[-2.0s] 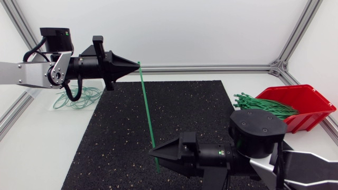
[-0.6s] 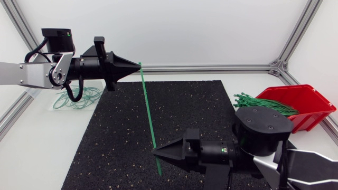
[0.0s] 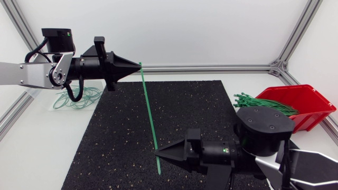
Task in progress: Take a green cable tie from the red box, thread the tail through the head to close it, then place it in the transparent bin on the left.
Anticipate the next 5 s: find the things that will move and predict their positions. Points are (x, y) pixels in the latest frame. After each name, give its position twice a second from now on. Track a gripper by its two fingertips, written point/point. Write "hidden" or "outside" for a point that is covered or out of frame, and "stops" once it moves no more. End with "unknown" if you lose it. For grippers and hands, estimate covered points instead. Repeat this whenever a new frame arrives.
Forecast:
green cable tie: (151, 119) (149, 111) (148, 103) (146, 96) (142, 91) (144, 81) (143, 90) (147, 98) (150, 98) (153, 102) (154, 103)
robot's left gripper: (142, 68)/(142, 68) (144, 70)/(144, 70) (145, 71)/(145, 71) (145, 71)/(145, 71) (146, 70)/(146, 70) (148, 68)/(148, 68) (150, 77)/(150, 77) (148, 85)/(148, 85) (150, 78)/(150, 78) (156, 81)/(156, 81) (156, 79)/(156, 79)
robot's right gripper: (154, 154)/(154, 153) (149, 147)/(149, 147) (145, 141)/(145, 141) (146, 127)/(146, 127) (128, 108)/(128, 108) (132, 77)/(132, 77) (129, 73)/(129, 73) (140, 79)/(140, 79) (142, 74)/(142, 74) (141, 84)/(141, 84) (143, 85)/(143, 85)

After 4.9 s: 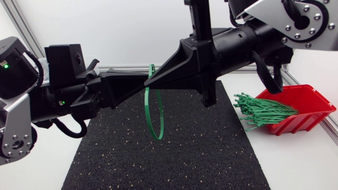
robot's left gripper: (156, 79)/(156, 79) (155, 82)/(155, 82) (156, 83)/(156, 83) (155, 82)/(155, 82) (155, 83)/(155, 83) (156, 86)/(156, 86) (157, 87)/(157, 87) (155, 84)/(155, 84) stops
robot's right gripper: (143, 86)/(143, 86) (144, 87)/(144, 87) (142, 91)/(142, 91) (143, 90)/(143, 90) (145, 90)/(145, 90) (145, 89)/(145, 89) (145, 89)/(145, 89) (142, 93)/(142, 93) stops

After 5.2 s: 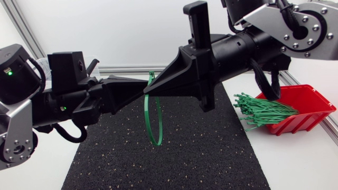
green cable tie: (153, 109) (153, 111) (154, 112) (156, 113) (155, 111) (156, 115) (155, 117) (162, 115) (160, 112) (162, 115) (166, 117)
robot's left gripper: (155, 85)/(155, 85) (154, 88)/(154, 88) (156, 90)/(156, 90) (159, 92)/(159, 92) (157, 90)/(157, 90) (158, 95)/(158, 95) (157, 95)/(157, 95) (157, 95)/(157, 95) (156, 93)/(156, 93) (160, 97)/(160, 97) (162, 99)/(162, 99)
robot's right gripper: (142, 93)/(142, 93) (143, 92)/(143, 92) (144, 91)/(144, 91) (146, 89)/(146, 89) (147, 89)/(147, 89) (149, 87)/(149, 87) (149, 87)/(149, 88) (149, 86)/(152, 93) (155, 79)/(159, 89) (160, 76)/(163, 86) (151, 74)/(155, 84)

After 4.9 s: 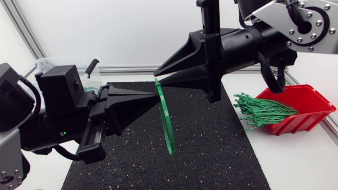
green cable tie: (166, 117) (167, 118) (169, 116) (160, 104) (144, 90) (101, 68) (67, 51) (63, 53) (74, 97) stops
robot's left gripper: (161, 98)/(161, 98) (162, 99)/(162, 99) (164, 104)/(164, 104) (159, 96)/(159, 96) (141, 83)/(141, 83) (89, 56)/(89, 56) (57, 42)/(57, 42) (57, 49)/(57, 49) (54, 65)/(67, 65) (47, 68)/(71, 67) (38, 74)/(66, 73)
robot's right gripper: (151, 74)/(155, 84) (149, 78)/(152, 84) (149, 85)/(149, 85) (149, 72)/(155, 86) (170, 71)/(186, 90) (208, 83)/(231, 85) (247, 84)/(277, 81) (269, 99)/(303, 94) (277, 110)/(312, 104) (280, 114)/(315, 108) (281, 116)/(318, 112)

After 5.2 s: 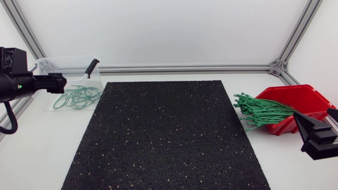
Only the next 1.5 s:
robot's left gripper: (40, 82)/(69, 82) (31, 94)/(63, 94) (32, 107)/(63, 107) (40, 119)/(70, 120)
robot's right gripper: (291, 113)/(330, 109) (285, 106)/(323, 104) (269, 111)/(302, 110) (264, 115)/(294, 114)

